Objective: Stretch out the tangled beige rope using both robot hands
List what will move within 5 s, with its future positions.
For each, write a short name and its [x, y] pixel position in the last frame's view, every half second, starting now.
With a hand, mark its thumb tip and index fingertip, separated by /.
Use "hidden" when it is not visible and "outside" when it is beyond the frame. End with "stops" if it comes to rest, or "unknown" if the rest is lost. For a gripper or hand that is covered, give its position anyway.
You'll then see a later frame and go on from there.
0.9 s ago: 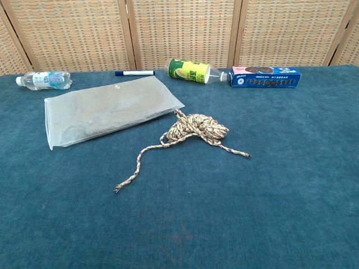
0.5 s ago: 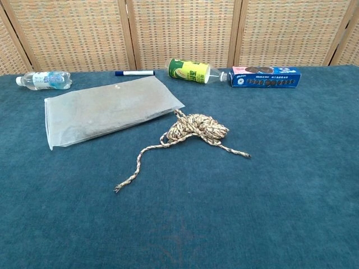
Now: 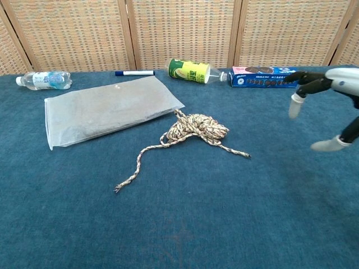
left robot hand: outside outside outside outside outside [52, 156]/[74, 133] [96, 171]/[116, 157] [117, 179]/[135, 170] [126, 183]/[139, 178] [129, 185]/[135, 182] [125, 177]/[128, 175]
right robot hand: [312, 147]/[292, 117] [259, 152]/[252, 137] [246, 156]/[244, 148] [242, 157]/[241, 153] [237, 156]/[237, 153] [234, 154]/[234, 151] [232, 155]/[231, 153] [230, 156]/[230, 153] [230, 156]/[230, 153] [232, 155]/[232, 153] [234, 153]/[234, 150]

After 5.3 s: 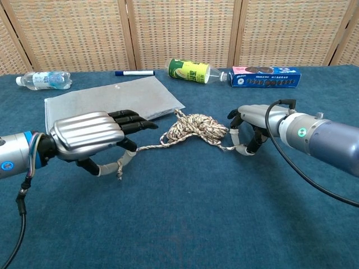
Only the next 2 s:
tangled beige rope: [190, 133] [178, 139] [178, 135] [179, 140] [179, 141]
left robot hand: [118, 166]/[121, 164] [42, 134]/[46, 130] [16, 130]/[20, 126] [3, 127]/[31, 86] outside
right robot hand: [237, 148]/[237, 145] [288, 124]/[288, 121] [318, 122]/[318, 119] [332, 115]/[315, 70] outside

